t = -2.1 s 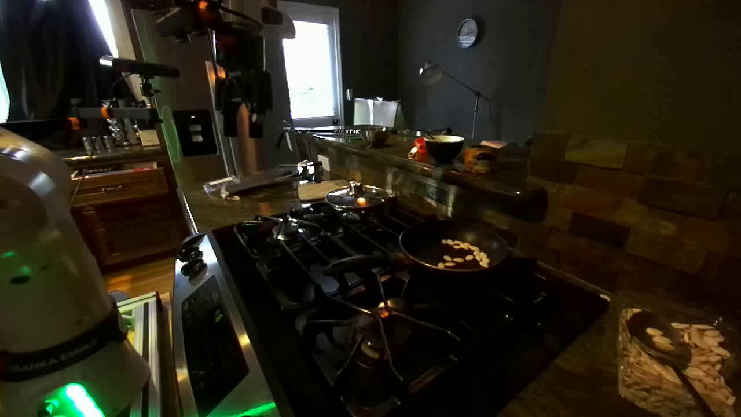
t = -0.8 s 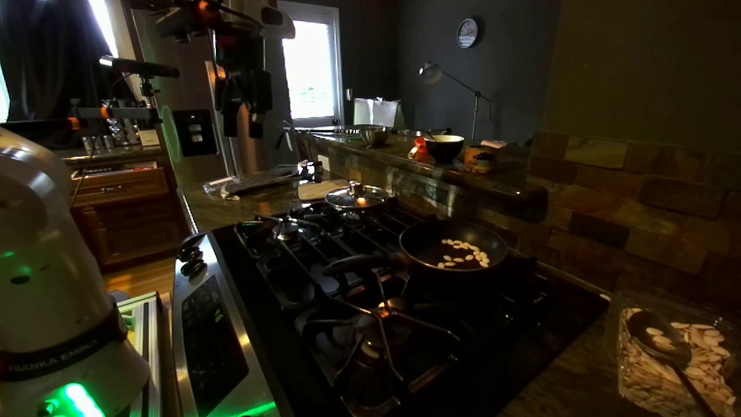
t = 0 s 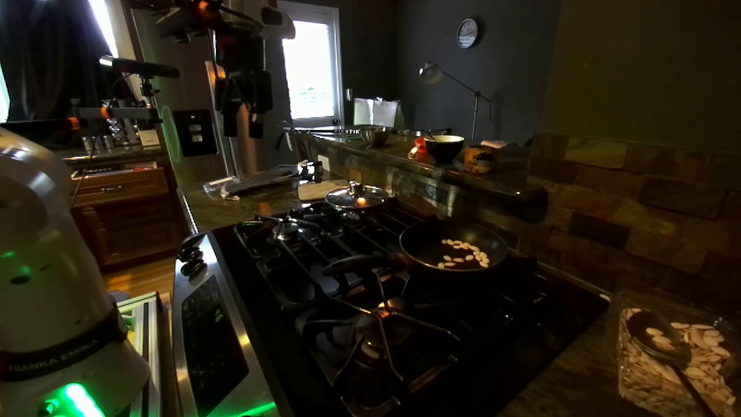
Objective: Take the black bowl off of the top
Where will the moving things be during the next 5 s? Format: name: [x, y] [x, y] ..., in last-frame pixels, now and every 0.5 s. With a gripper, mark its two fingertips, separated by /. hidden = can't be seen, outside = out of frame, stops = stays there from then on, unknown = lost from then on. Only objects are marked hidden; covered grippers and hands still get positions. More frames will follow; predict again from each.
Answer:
gripper: [257, 138]/[233, 137] [257, 138]/[233, 137] [257, 138]/[233, 137] [257, 138]/[233, 137] [257, 138]/[233, 137] [257, 138]/[233, 137] [257, 138]/[233, 137] [257, 138]/[233, 137] [283, 132]/[253, 133] [340, 131]/[309, 131] [349, 134]/[319, 133]

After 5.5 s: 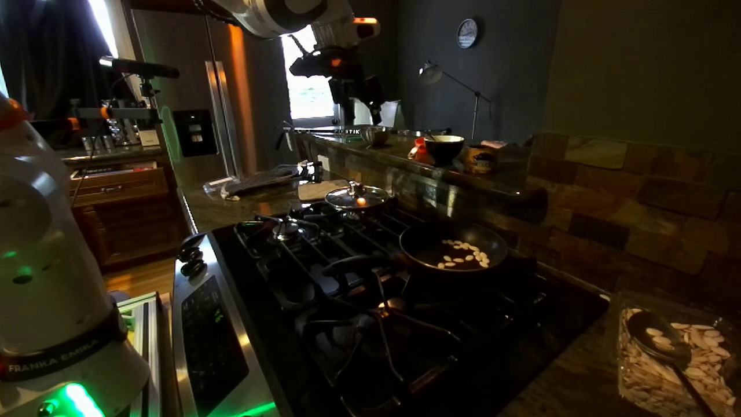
gripper: [378, 123]/[353, 121] [425, 121]/[404, 114] [434, 122]/[419, 111] [447, 122]/[441, 106] [448, 123]/[443, 106] [449, 122]/[444, 106] [440, 132]/[440, 115] [438, 145]/[440, 129] [445, 152]/[446, 140] [449, 151]/[449, 149] [443, 148]/[444, 147]

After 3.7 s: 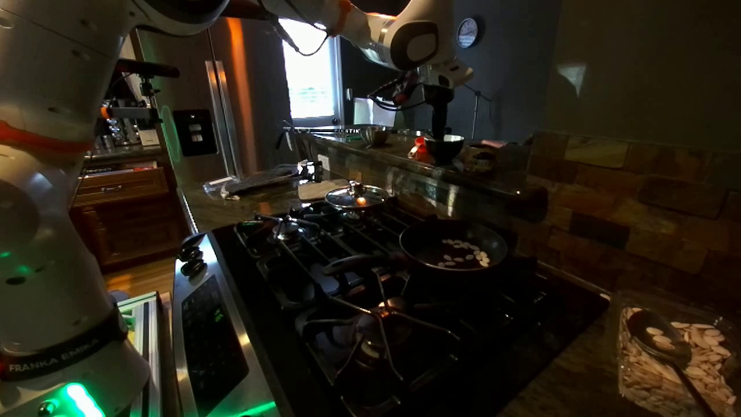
black bowl: [443, 148] [442, 145] [441, 141] [428, 135] [399, 126] [390, 126] [357, 138] [316, 154] [301, 164] [291, 171] [274, 185]
gripper: [441, 149]/[443, 132] [447, 152]/[448, 145] [448, 152]/[448, 151] [433, 140]/[433, 139] [398, 124]/[397, 123] [398, 125]/[397, 124] [370, 137]/[368, 136] [327, 153]/[325, 152] [322, 160]/[321, 160] [311, 169]/[309, 168] [291, 186]/[289, 185]

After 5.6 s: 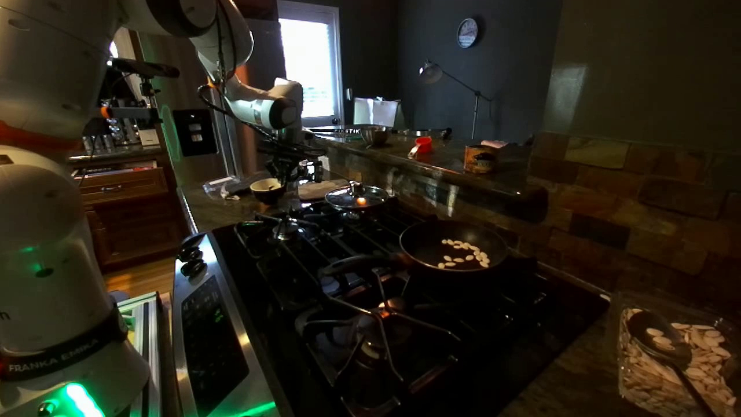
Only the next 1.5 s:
gripper: [286, 190]/[284, 189] [292, 193]/[289, 192] [296, 191]/[285, 189] [302, 171]/[278, 170]

